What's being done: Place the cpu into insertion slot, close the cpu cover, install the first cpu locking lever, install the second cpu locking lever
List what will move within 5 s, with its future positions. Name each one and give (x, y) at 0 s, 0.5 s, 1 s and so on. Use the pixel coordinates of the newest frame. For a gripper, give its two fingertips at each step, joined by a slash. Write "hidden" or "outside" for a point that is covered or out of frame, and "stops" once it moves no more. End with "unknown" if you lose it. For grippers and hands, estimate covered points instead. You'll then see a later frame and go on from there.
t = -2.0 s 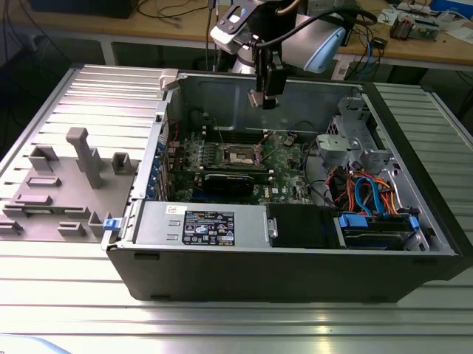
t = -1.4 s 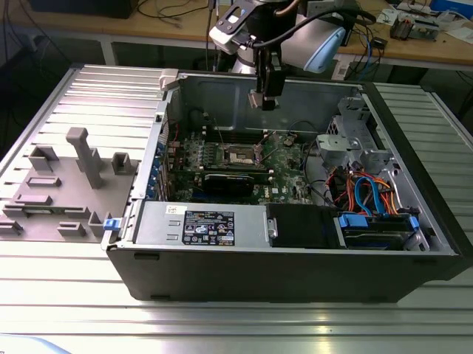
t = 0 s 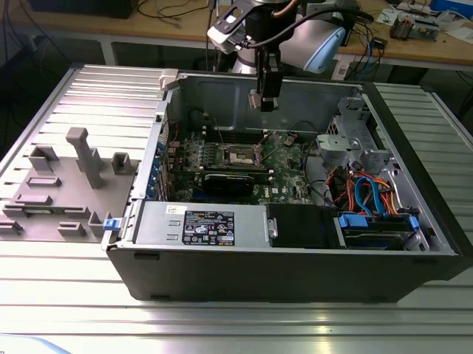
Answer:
silver square CPU: (263, 100) (263, 100) (263, 101) (263, 101) (262, 105) (260, 108) (259, 110) stops
gripper: (266, 109)/(263, 95) (266, 109)/(263, 95) (266, 109)/(263, 95) (266, 109)/(263, 95) (264, 112)/(262, 98) (262, 117)/(260, 103) (261, 118)/(259, 104) stops

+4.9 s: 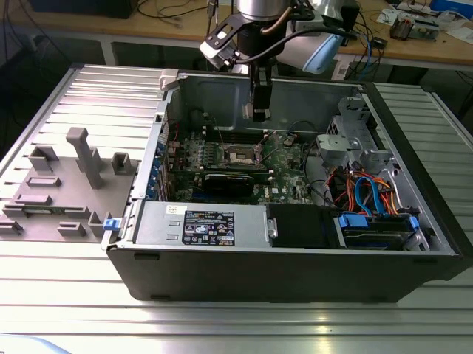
silver square CPU: (256, 111) (256, 113) (255, 114) (254, 115) (253, 117) (253, 117) (252, 117) (251, 119) (249, 121) (248, 123) (246, 125)
gripper: (258, 119)/(257, 105) (258, 119)/(256, 105) (258, 120)/(256, 106) (257, 122)/(256, 108) (255, 125)/(253, 111) (254, 125)/(253, 111) (254, 125)/(253, 111) (253, 125)/(252, 111) (249, 126)/(248, 112) (247, 127)/(246, 113) (246, 131)/(245, 117)

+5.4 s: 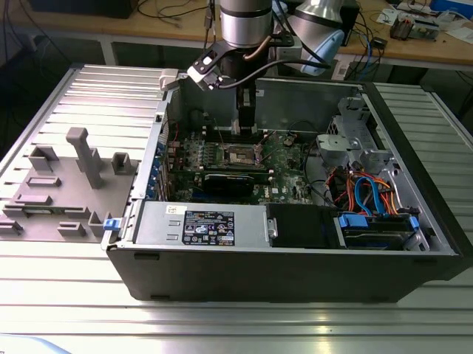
silver square CPU: (245, 127) (245, 127) (245, 128) (244, 128) (244, 131) (243, 134) (243, 138) (242, 142) (242, 145) (242, 148) (242, 150)
gripper: (246, 135)/(245, 121) (245, 135)/(245, 121) (245, 136)/(245, 122) (245, 136)/(245, 122) (245, 137)/(245, 123) (245, 139)/(244, 125) (244, 143)/(244, 129) (244, 150)/(243, 136) (243, 153)/(242, 139) (243, 157)/(242, 143) (242, 158)/(242, 144)

